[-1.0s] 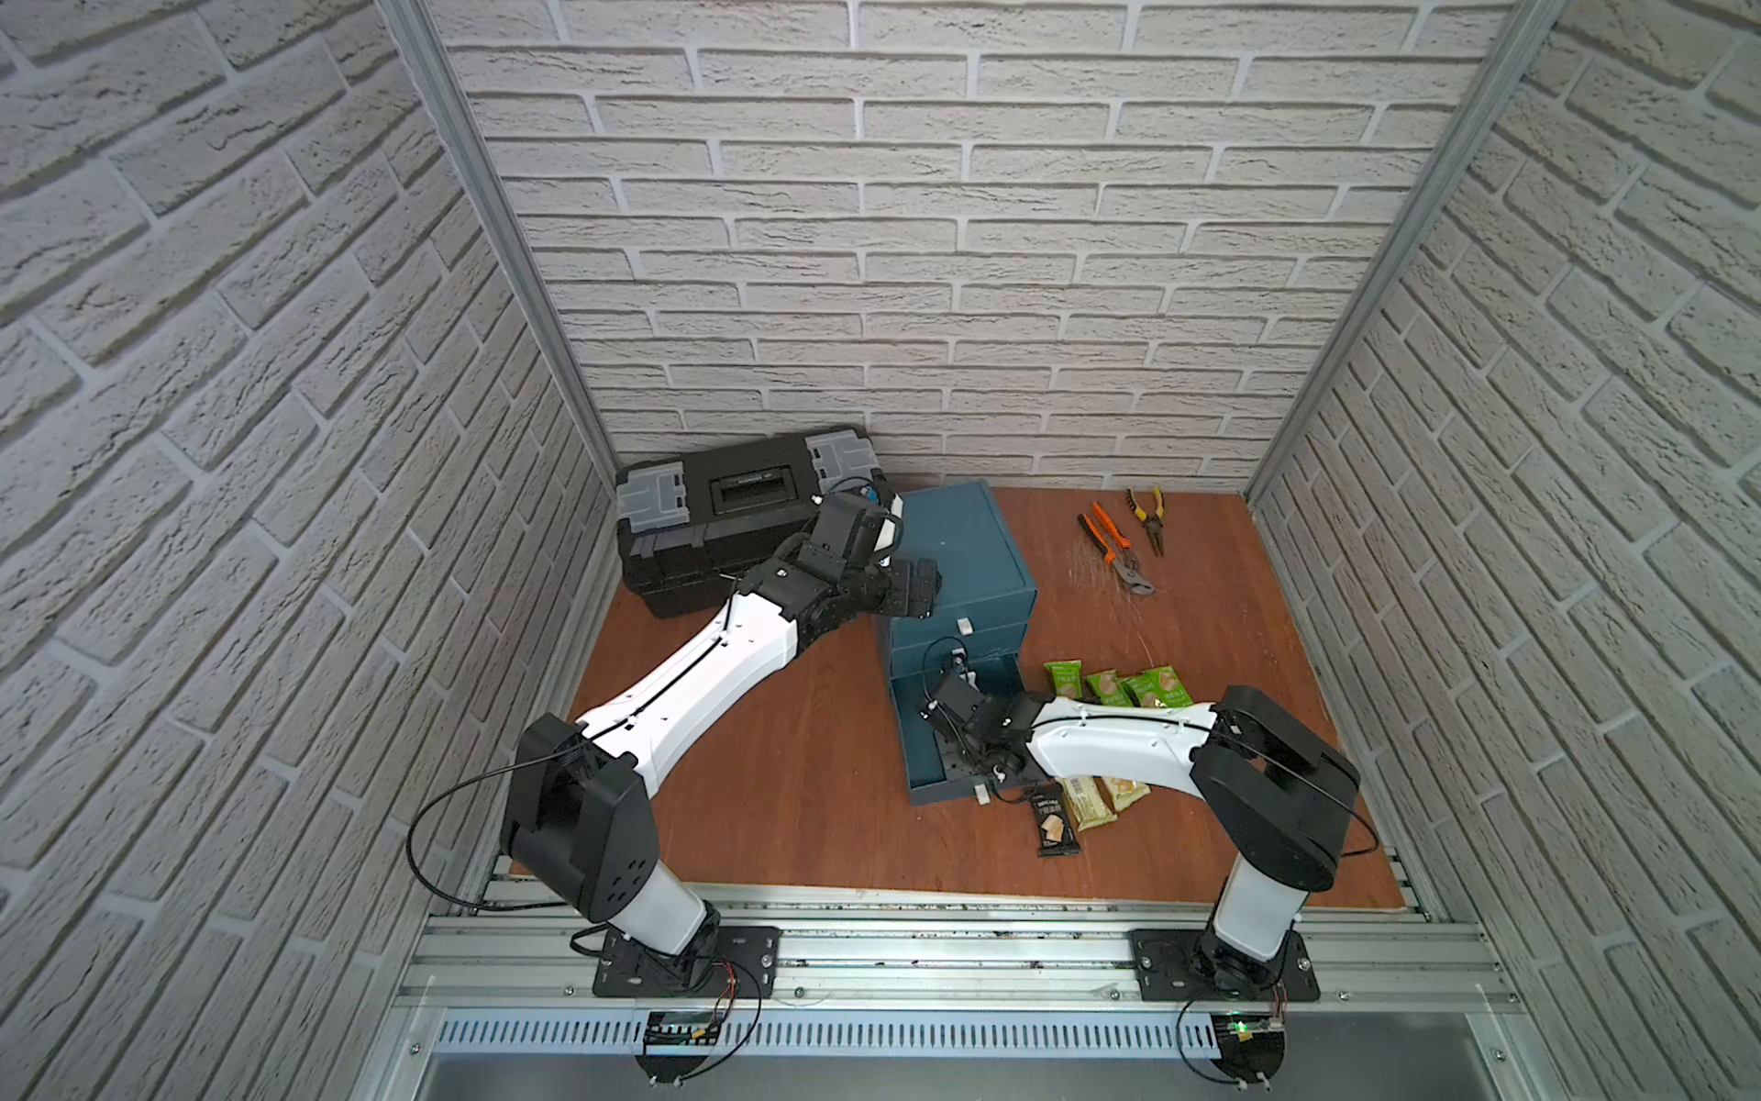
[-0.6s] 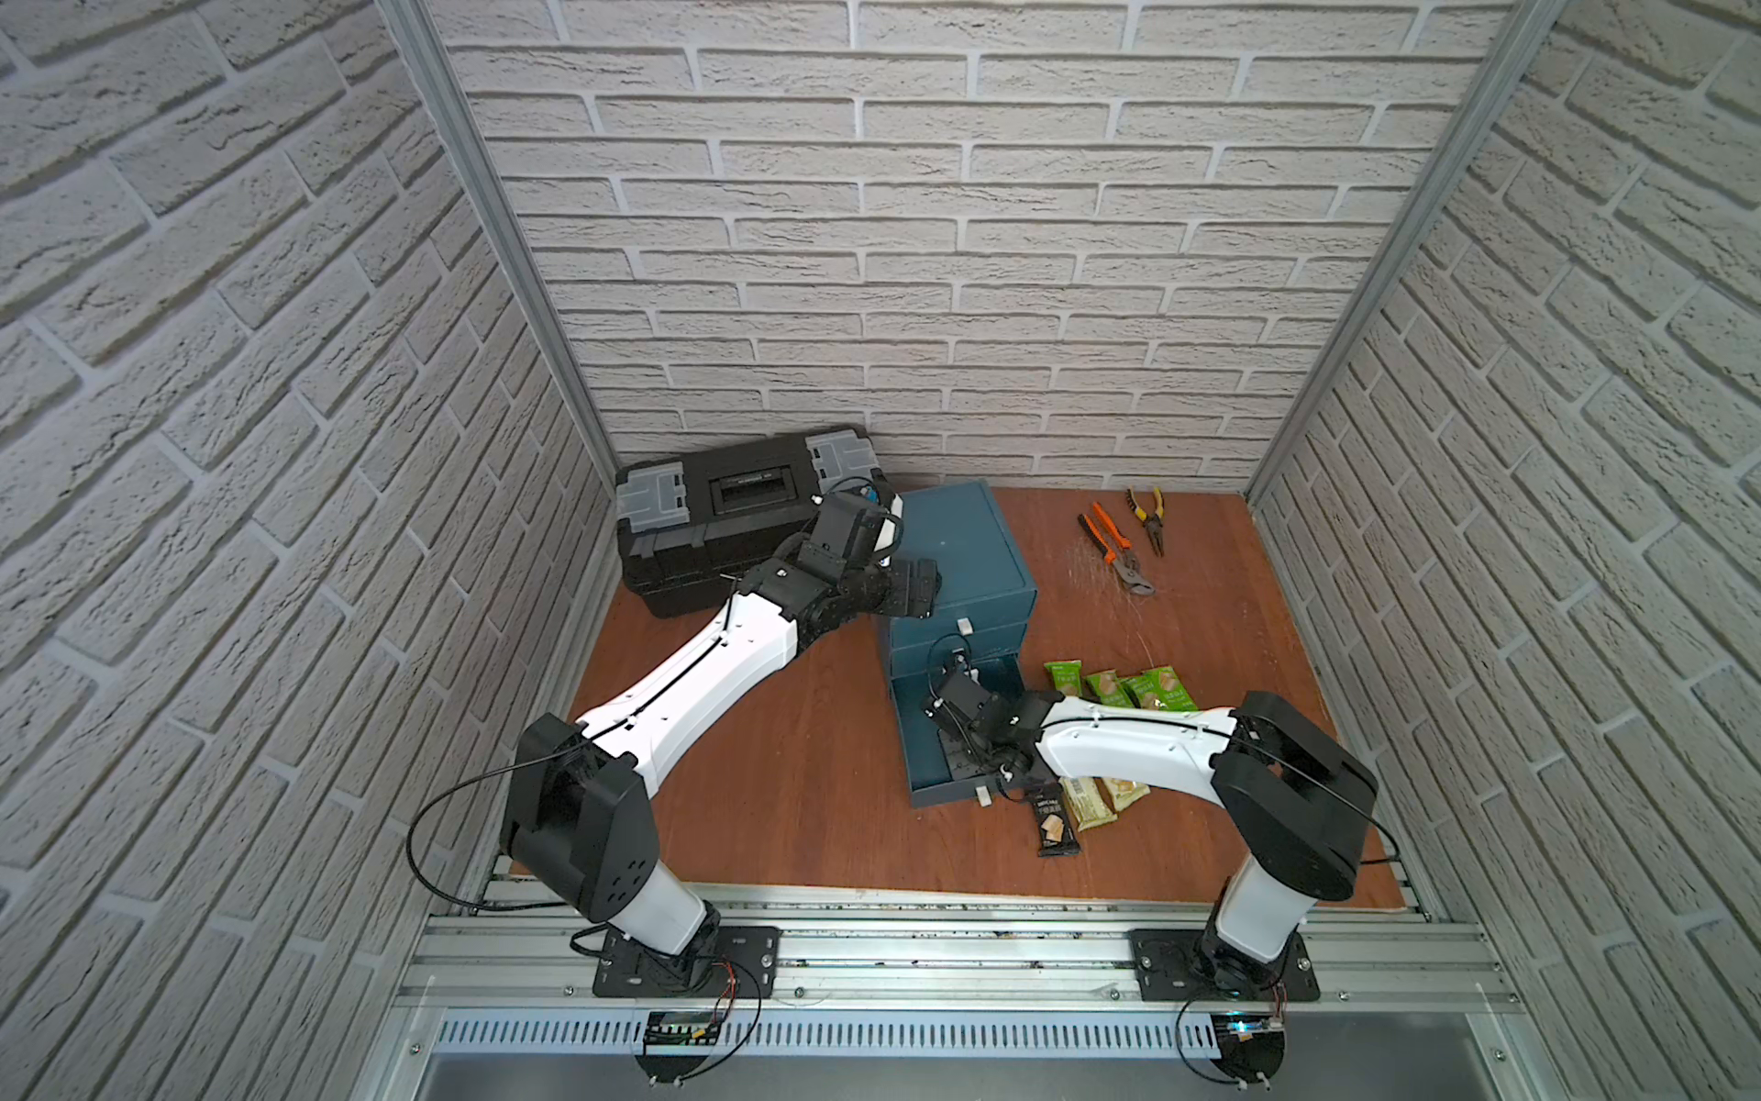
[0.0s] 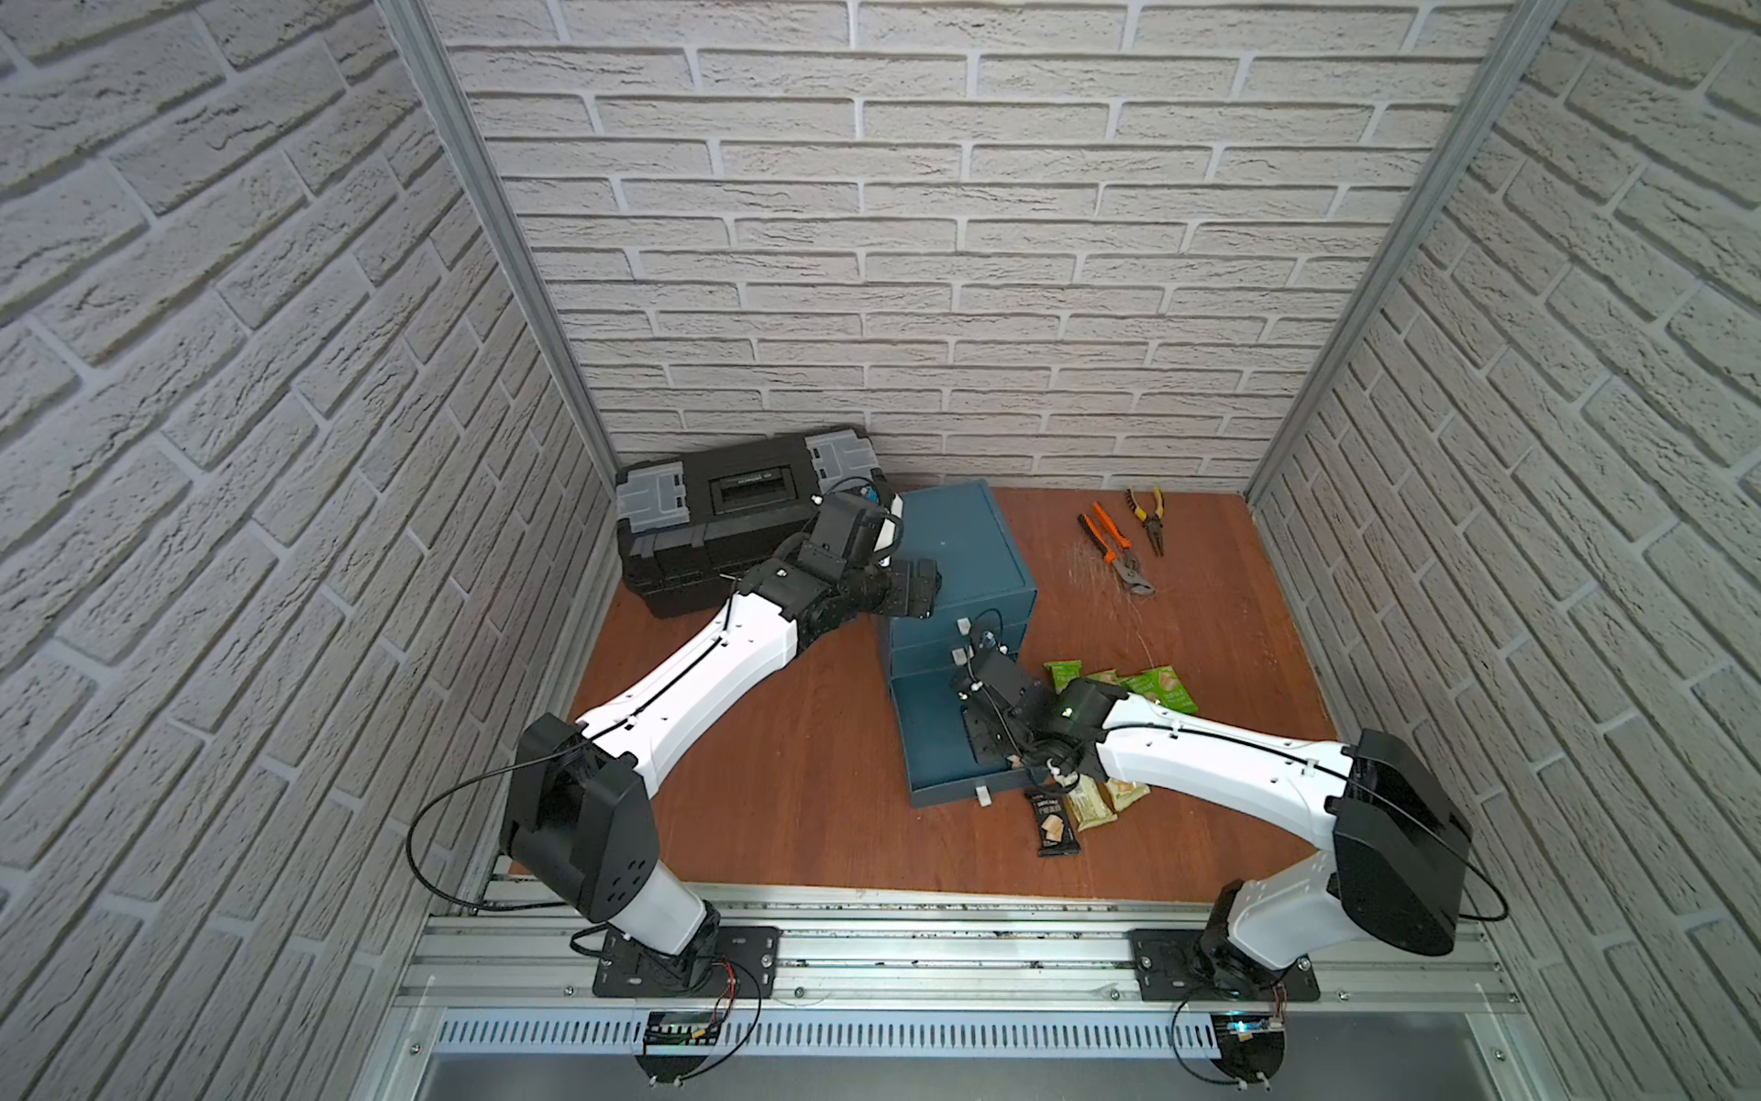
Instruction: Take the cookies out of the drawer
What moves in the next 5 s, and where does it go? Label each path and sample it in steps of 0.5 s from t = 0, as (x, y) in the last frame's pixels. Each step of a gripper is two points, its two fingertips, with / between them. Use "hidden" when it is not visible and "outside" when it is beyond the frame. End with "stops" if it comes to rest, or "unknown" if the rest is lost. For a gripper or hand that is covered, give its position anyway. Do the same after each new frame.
teal drawer: (966, 727) (968, 727) (969, 727) (969, 727) (969, 727) (969, 727) (969, 727) (969, 727) (969, 727) (964, 710) (957, 680)
black cookie packet: hidden (1004, 680) (1004, 680) (1010, 685) (1037, 711) (1057, 729) (1057, 729) (1057, 729) (1057, 729) hidden hidden
robot's right gripper: (972, 720)/(1006, 709) (976, 748)/(1016, 735) (980, 734)/(996, 730) (985, 720)/(988, 719) (1032, 684)/(1034, 683) (1124, 770)/(1126, 770) (1156, 795)/(1169, 799) (1116, 761)/(1146, 767) (1073, 804)/(1076, 804) (1009, 775)/(1011, 775) (992, 721)/(994, 721)

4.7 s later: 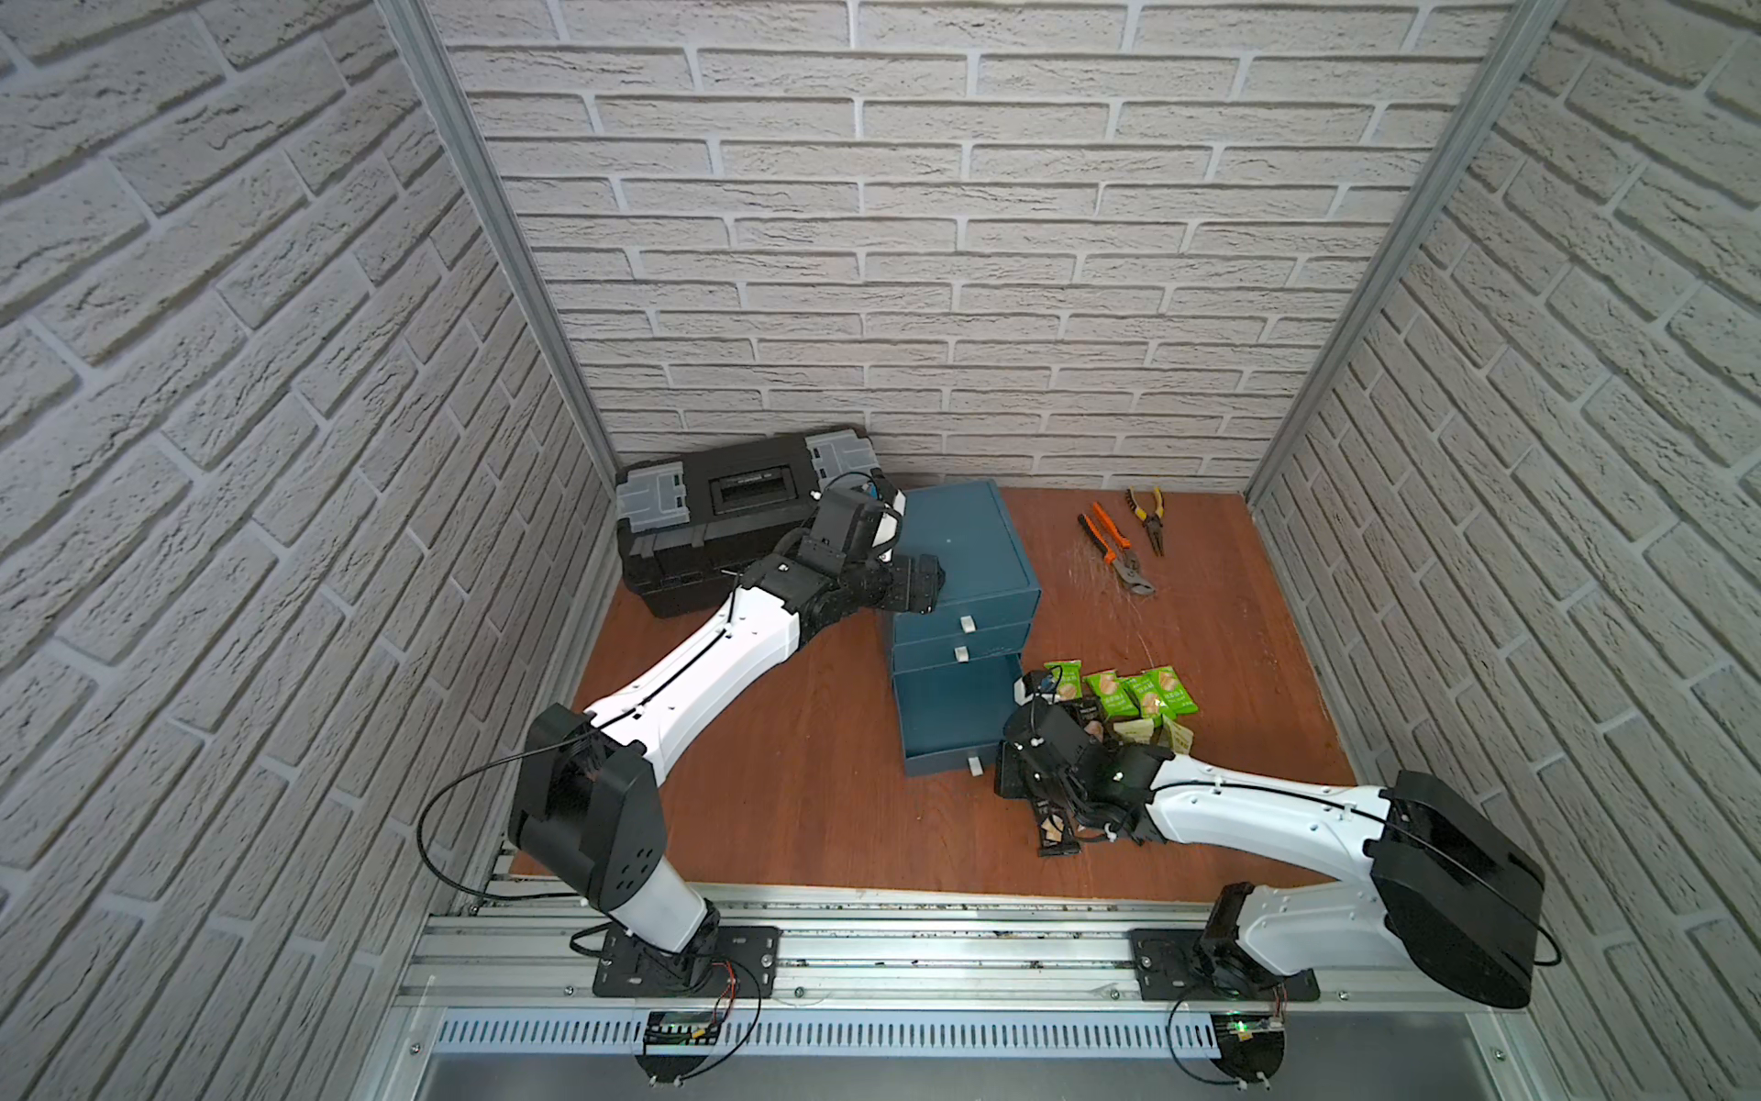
teal drawer: (960, 699) (954, 667) (949, 639) (952, 629) (948, 619) stops
robot's left gripper: (881, 572)/(943, 580) (881, 573)/(943, 580) (881, 573)/(944, 580) (884, 570)/(946, 578) (884, 568)/(946, 576) (884, 570)/(947, 578) (883, 569)/(946, 579) (873, 568)/(938, 583) (880, 566)/(944, 581) (881, 565)/(947, 580) (810, 563)/(882, 588)
robot's right gripper: (999, 757)/(1002, 757) (988, 713)/(990, 713) (972, 694)/(974, 694) (965, 687)/(967, 687) (954, 677)/(956, 677) (937, 660)/(939, 661) (957, 665)/(959, 666) (1023, 668)/(1031, 668) (998, 672)/(999, 672) (985, 658)/(994, 661) (1053, 633)/(1107, 645)

